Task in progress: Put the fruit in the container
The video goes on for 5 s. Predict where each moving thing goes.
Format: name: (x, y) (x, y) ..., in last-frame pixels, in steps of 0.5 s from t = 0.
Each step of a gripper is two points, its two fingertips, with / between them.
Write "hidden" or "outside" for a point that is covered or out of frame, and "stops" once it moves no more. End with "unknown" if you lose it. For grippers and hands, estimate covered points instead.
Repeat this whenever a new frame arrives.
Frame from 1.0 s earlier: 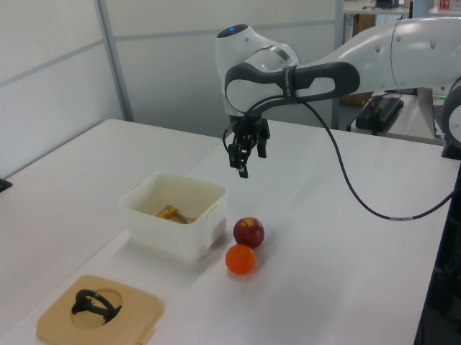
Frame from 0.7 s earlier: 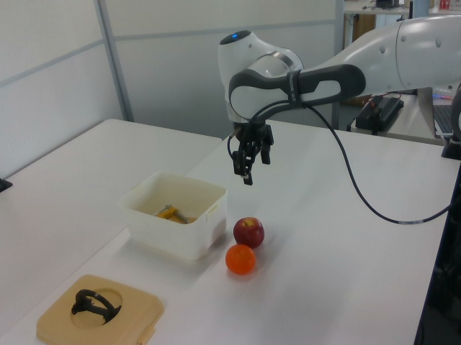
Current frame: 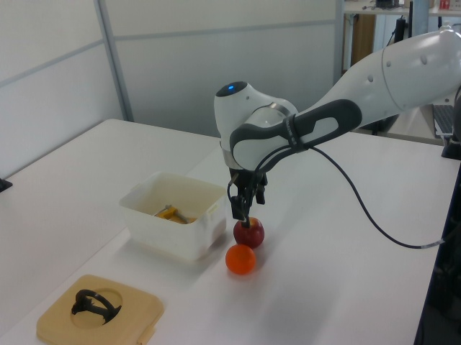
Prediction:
red apple: (249, 232) (249, 232) (246, 229) (225, 193) (205, 185) (201, 213) stops
orange: (241, 259) (241, 259) (241, 259) (241, 259) (241, 259) (241, 259) (241, 259) (241, 259) (238, 257) (221, 235) (203, 195)
gripper: (260, 204)/(247, 225) (258, 218)/(245, 240) (256, 220)/(246, 241) (237, 183)/(222, 199) (214, 176)/(196, 190) (233, 186)/(214, 203) (250, 216)/(236, 238) (253, 242)/(243, 268) (249, 249)/(241, 271) (233, 229)/(224, 250) (218, 189)/(204, 205)

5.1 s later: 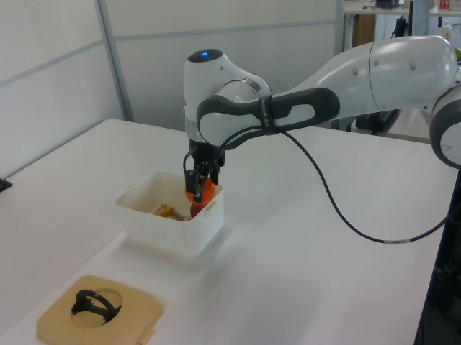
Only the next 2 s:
gripper: (213, 185)/(199, 201) (212, 180)/(192, 198) (241, 163)/(221, 180) (241, 166)/(221, 183) (242, 168)/(222, 185)

